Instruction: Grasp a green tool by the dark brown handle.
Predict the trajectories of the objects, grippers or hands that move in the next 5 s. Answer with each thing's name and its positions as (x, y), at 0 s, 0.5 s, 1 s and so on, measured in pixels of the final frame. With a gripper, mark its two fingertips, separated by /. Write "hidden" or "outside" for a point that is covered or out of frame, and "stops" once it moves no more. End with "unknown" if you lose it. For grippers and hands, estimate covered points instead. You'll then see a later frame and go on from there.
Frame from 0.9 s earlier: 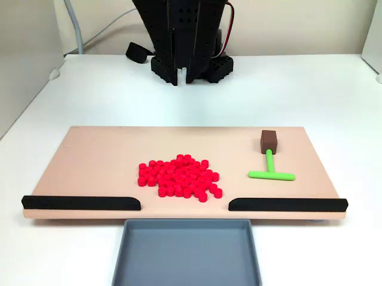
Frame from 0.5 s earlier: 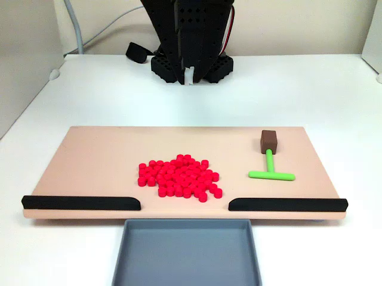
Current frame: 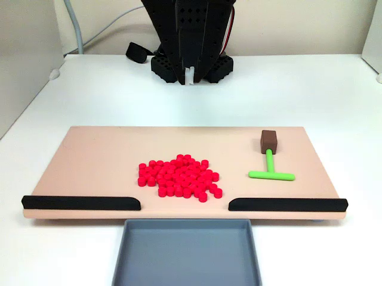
green T-shaped tool with brown handle: (270, 158) (270, 158) (270, 158) (270, 158) (270, 158) (270, 158) (270, 158) (270, 158) (270, 158) (266, 158) (265, 127)
gripper: (186, 86)/(186, 86) (186, 88)/(186, 88) (216, 91)/(217, 91) (267, 99)/(267, 99) (263, 111)/(271, 112) (258, 124)/(278, 125) (255, 134)/(282, 136) (249, 141)/(276, 142) (251, 147)/(276, 148) (253, 145)/(264, 146) (257, 122)/(267, 123)

